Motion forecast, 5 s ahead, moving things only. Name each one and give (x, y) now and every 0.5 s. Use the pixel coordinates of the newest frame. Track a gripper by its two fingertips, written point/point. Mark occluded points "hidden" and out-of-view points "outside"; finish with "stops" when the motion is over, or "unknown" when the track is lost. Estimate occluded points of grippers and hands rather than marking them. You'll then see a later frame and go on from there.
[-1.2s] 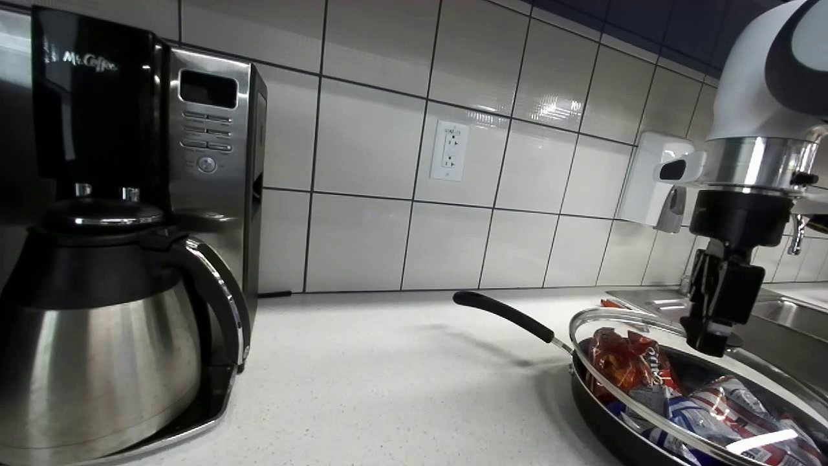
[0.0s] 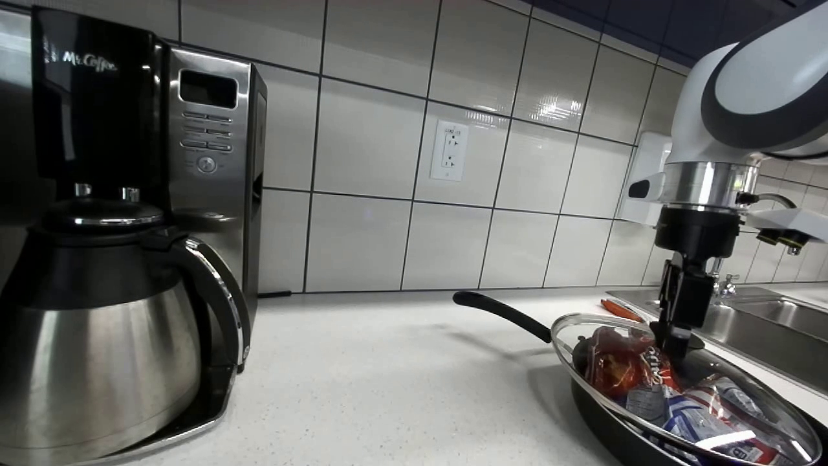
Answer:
glass lid with black knob: (681, 391) (681, 395) (693, 403) (712, 411) (721, 415) stops
gripper: (664, 339)/(674, 355) (661, 339)/(672, 355) (674, 347)/(688, 364) (692, 349)/(708, 365) (706, 355)/(724, 371) (706, 360)/(725, 376) (706, 362)/(726, 381) (705, 361)/(725, 380) (698, 350)/(728, 377) (694, 336)/(723, 363) (691, 304)/(721, 328)

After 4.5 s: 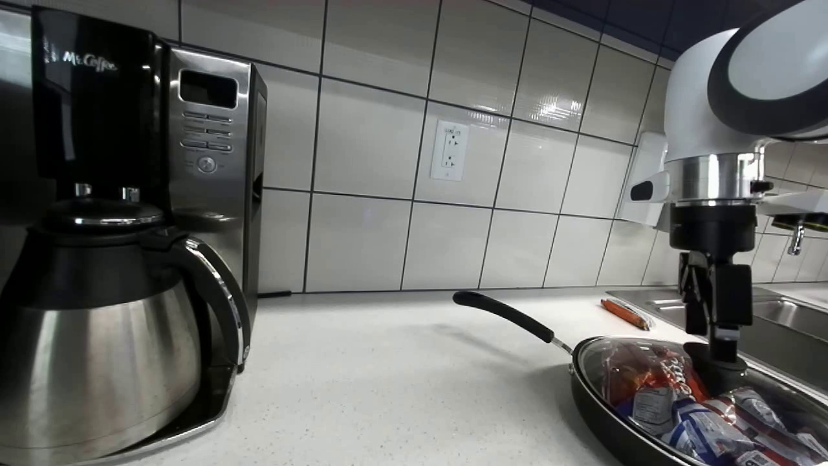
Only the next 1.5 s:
gripper: (693, 334)/(723, 360) (691, 303)/(721, 327) (699, 296)/(732, 320) (699, 298)/(732, 323)

